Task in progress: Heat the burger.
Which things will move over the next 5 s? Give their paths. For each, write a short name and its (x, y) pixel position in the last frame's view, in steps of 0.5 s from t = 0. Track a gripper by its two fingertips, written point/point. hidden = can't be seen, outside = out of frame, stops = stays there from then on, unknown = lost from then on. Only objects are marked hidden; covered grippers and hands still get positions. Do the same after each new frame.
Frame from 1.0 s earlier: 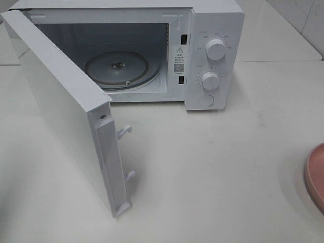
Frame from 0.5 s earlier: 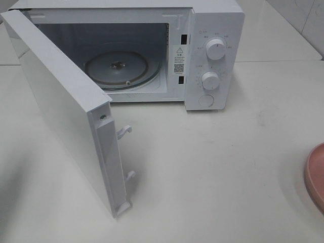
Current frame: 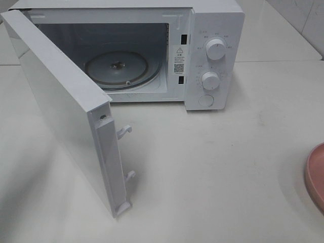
white microwave door: (66, 106) (66, 106) (68, 105) (78, 98) (92, 84) (101, 73) (104, 64) (104, 62) stops
black robot gripper: outside (31, 96)/(26, 133) (47, 94)/(42, 130) (70, 90)/(72, 122) (109, 82)/(120, 110) (136, 67)/(156, 88) (151, 51)/(174, 70) (166, 53)/(190, 71) (174, 75)/(193, 93) (179, 116)/(176, 128) (120, 120)/(89, 122)

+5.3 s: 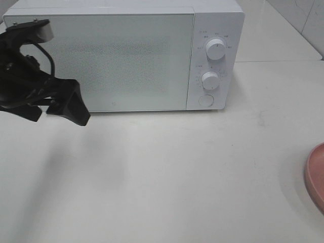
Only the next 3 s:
black robot gripper: (86, 122)/(37, 118) (21, 138)/(0, 134) outside outside outside outside outside

